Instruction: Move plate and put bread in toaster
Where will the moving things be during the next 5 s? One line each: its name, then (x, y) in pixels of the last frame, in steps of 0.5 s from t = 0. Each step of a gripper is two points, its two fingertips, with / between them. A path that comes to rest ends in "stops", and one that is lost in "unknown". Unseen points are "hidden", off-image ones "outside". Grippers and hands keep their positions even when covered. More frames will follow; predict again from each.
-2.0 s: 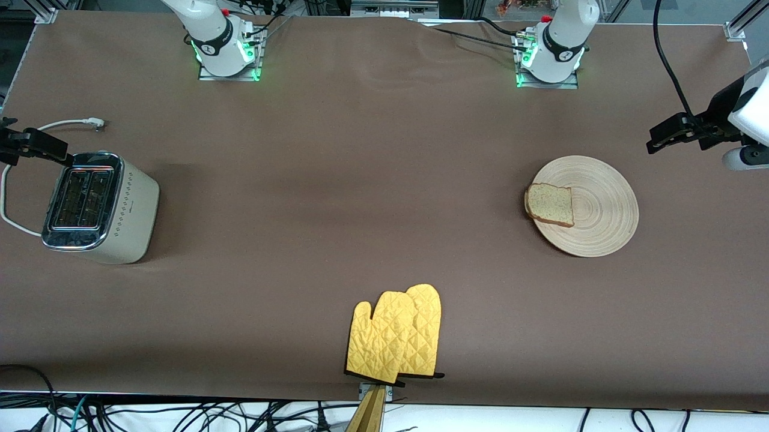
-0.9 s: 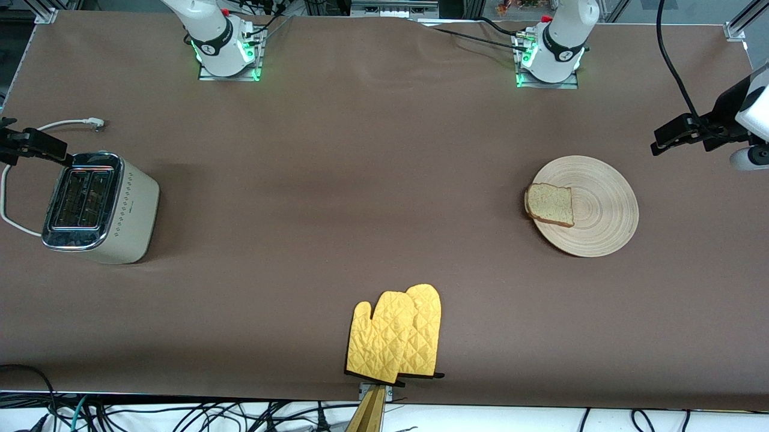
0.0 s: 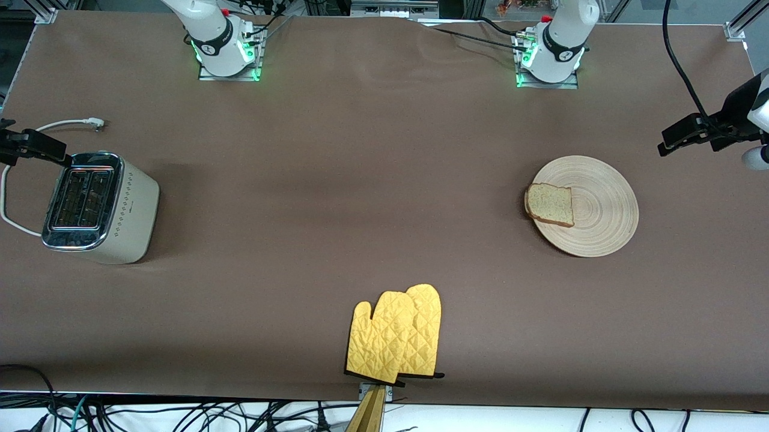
robot's left gripper: (662, 151)/(710, 146) (662, 151)/(710, 146) (662, 151)/(710, 146) (662, 151)/(710, 146) (662, 151)/(710, 146) (665, 152)/(713, 147) (670, 152)/(718, 147) (691, 152)/(740, 145) (681, 155)/(730, 149) (682, 173)/(726, 164) (693, 198)/(721, 197)

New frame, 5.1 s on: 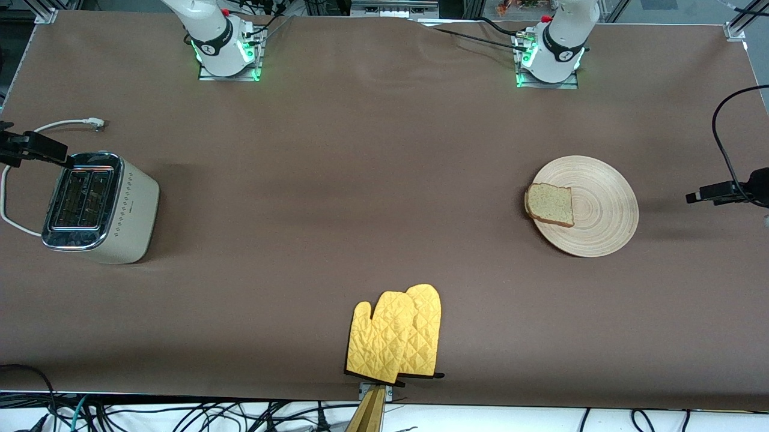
round wooden plate: (585, 205) (585, 205) (585, 205) (585, 205) (585, 205) (584, 205) (582, 205) (568, 207) (539, 212) (513, 216) (490, 220)
slice of bread: (550, 204) (550, 204) (550, 204) (550, 204) (550, 204) (551, 203) (550, 202) (536, 201) (509, 201) (484, 205) (460, 210)
robot's left gripper: (688, 199)/(713, 201) (655, 210)/(668, 215) (638, 209)/(648, 219) (623, 201)/(630, 212) (614, 200)/(619, 209) (612, 204)/(614, 208) (611, 205)/(612, 207) (600, 210)/(601, 212) (572, 222)/(573, 223) (552, 225)/(553, 227) (527, 230)/(527, 231)

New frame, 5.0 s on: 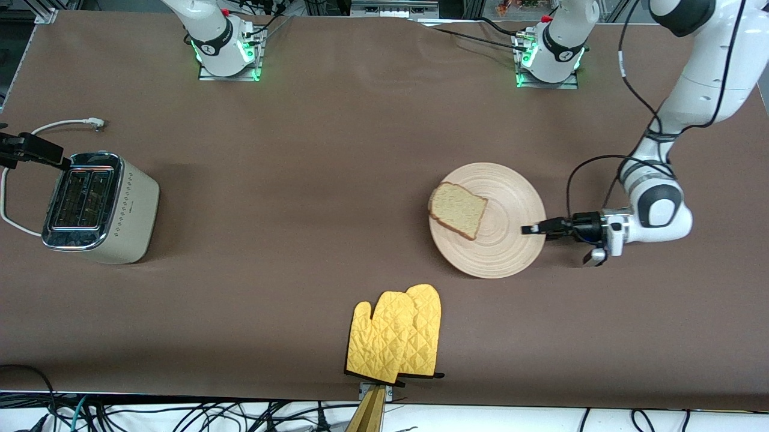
round wooden plate: (488, 221) (406, 220) (371, 221) (370, 225) stops
slice of bread: (458, 210) (381, 217) (347, 221) stops
robot's left gripper: (521, 231)/(521, 232) (441, 229)/(442, 230) (405, 228)/(406, 229) (405, 231)/(407, 232) (401, 229)/(402, 230) (404, 233)/(411, 238) (446, 247)/(456, 253) (510, 240)/(527, 244) (555, 210)/(586, 214) (608, 178)/(651, 182) (653, 178)/(699, 178)
robot's right gripper: (18, 164)/(67, 166) (19, 165)/(69, 167) (31, 172)/(78, 174) (61, 179)/(105, 182) (106, 198)/(144, 202) (166, 212)/(200, 219) (224, 221)/(257, 232) (279, 225)/(310, 237) (305, 224)/(335, 235) (307, 221)/(337, 231) (312, 216)/(341, 225)

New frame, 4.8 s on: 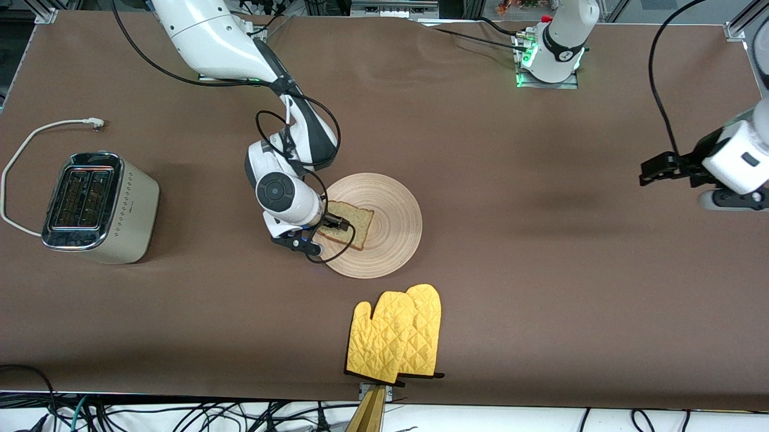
slice of bread: (345, 224) (345, 225) (346, 225) (348, 226) (350, 227) (313, 221) (221, 187) (112, 171) (66, 177) (66, 194) (66, 196)
robot's left gripper: (642, 181)/(689, 182) (635, 167)/(684, 168) (646, 166)/(696, 164) (656, 166)/(703, 163) (645, 160)/(693, 159) (649, 159)/(697, 158) (648, 154)/(696, 152) stops
robot's right gripper: (310, 217)/(339, 226) (312, 215)/(342, 224) (316, 214)/(339, 221) (326, 217)/(328, 217) (327, 217)/(329, 217) (296, 209)/(298, 209) (192, 173)/(194, 173) (74, 157)/(76, 158) (24, 168)/(27, 168) (25, 183)/(28, 183) (24, 183)/(27, 183)

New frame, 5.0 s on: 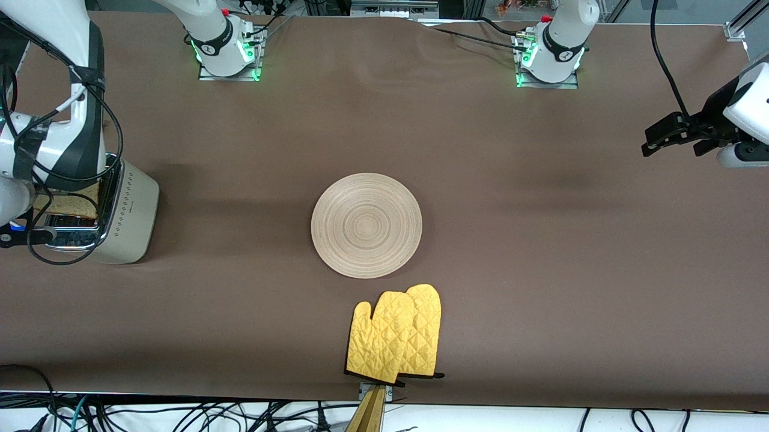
slice of bread: (66, 196) (68, 198) (71, 200) (80, 202) stops
robot's left gripper: (645, 151)/(693, 150) (645, 151)/(693, 150) (647, 152)/(694, 151) (656, 155)/(703, 152) (656, 155)/(704, 153) (657, 158)/(705, 155) stops
robot's right gripper: (25, 183)/(27, 183) (19, 181)/(22, 181) (30, 187)/(33, 187) (53, 196)/(55, 196) (72, 200)/(74, 201) (62, 202)/(93, 205) (37, 196)/(89, 198) (52, 181)/(101, 177) (79, 181)/(123, 174) (74, 186)/(119, 177) (10, 159)/(63, 152)

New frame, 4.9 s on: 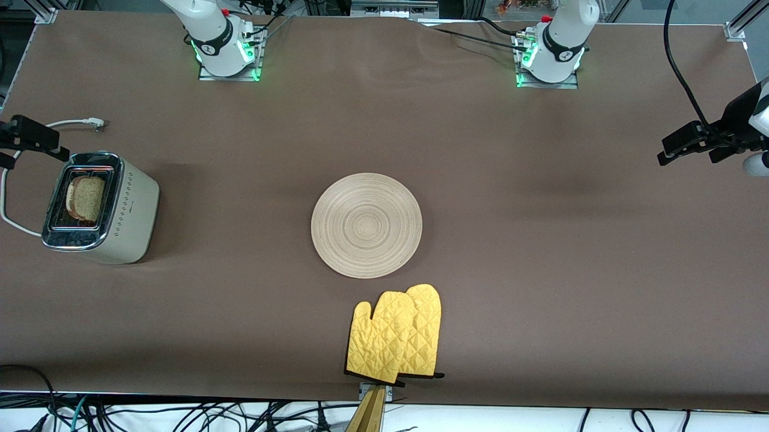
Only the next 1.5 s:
robot's right gripper: (17, 165)/(67, 158) (14, 151)/(68, 149) (26, 150)/(78, 148) (32, 154)/(83, 152)

